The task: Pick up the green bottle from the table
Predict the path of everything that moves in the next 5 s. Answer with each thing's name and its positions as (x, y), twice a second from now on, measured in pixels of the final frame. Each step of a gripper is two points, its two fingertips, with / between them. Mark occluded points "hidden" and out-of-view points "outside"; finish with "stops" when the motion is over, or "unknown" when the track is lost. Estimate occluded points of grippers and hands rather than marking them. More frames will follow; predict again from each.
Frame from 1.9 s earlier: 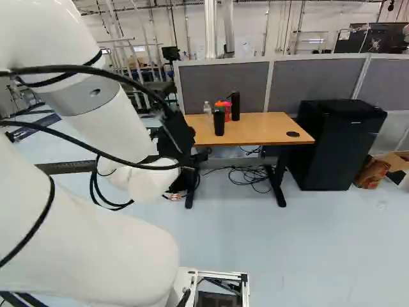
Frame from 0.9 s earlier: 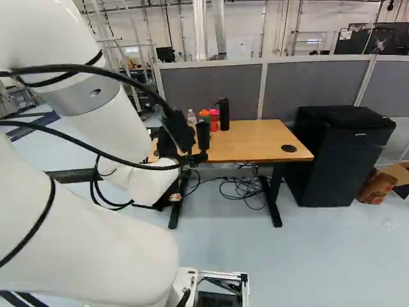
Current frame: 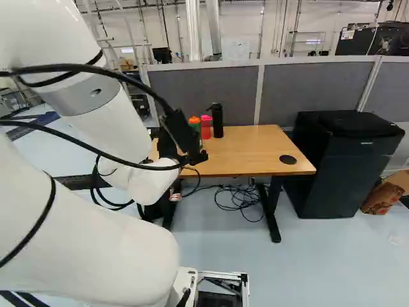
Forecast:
black robot gripper: (173, 152)/(205, 151) (173, 152)/(205, 150) (173, 151)/(205, 150) (173, 144)/(205, 143) (174, 134)/(206, 132) (177, 125)/(207, 123) (179, 121)/(208, 119) (180, 120)/(207, 118) (181, 120)/(207, 118) (181, 121)/(206, 119) (181, 124)/(205, 122)

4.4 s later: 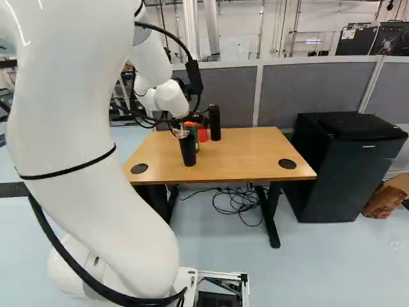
green bottle with orange cap: (192, 136) (192, 136) (192, 136) (192, 136) (192, 136) (193, 136) (193, 135) (193, 130) (192, 125) (190, 119) (188, 114)
black robot gripper: (181, 121)/(206, 119) (181, 123)/(205, 121) (181, 126)/(205, 124) (182, 128)/(204, 126) (183, 129)/(203, 128) (184, 130)/(202, 129) (185, 130)/(200, 129) (184, 126)/(200, 125) (183, 120)/(199, 119) (182, 115)/(197, 113) (179, 110)/(195, 108)

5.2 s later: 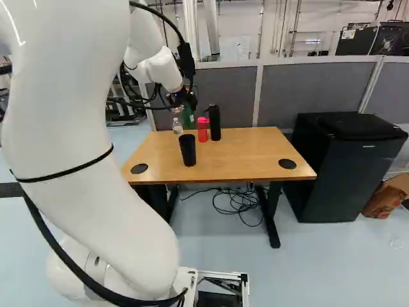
green bottle with orange cap: (187, 113) (186, 110) (185, 110) (185, 110) (185, 110) (185, 110) (185, 111) (185, 111) (186, 115) (187, 121) (187, 127)
black robot gripper: (178, 107)/(194, 106) (177, 105)/(193, 104) (177, 105)/(193, 104) (177, 105)/(193, 104) (177, 105)/(193, 104) (177, 105)/(193, 104) (177, 105)/(193, 104) (177, 106)/(193, 105) (177, 110)/(194, 109) (178, 115)/(194, 114) (178, 122)/(195, 120)

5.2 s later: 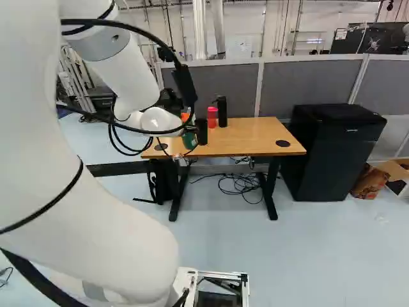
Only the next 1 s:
green bottle with orange cap: (188, 131) (187, 143) (185, 154)
black robot gripper: (178, 126)/(196, 125) (177, 137)/(196, 136) (174, 148)/(195, 147)

